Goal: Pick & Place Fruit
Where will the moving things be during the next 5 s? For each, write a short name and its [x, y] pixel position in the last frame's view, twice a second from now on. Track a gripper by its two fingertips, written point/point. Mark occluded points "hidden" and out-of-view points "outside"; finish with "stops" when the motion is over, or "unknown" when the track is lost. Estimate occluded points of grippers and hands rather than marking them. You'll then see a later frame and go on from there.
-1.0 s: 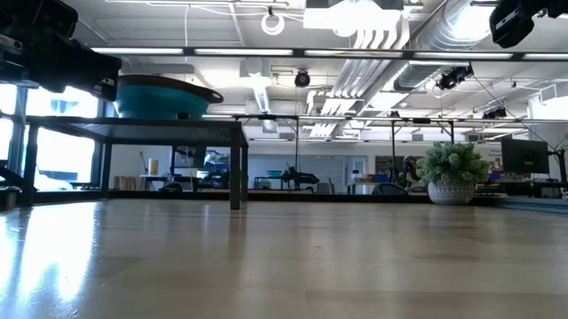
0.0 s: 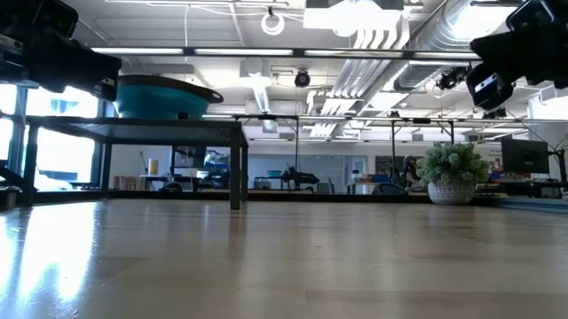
robot's right gripper: [475, 41]/[475, 41] [472, 56]/[472, 56] [469, 69]/[469, 69] stops

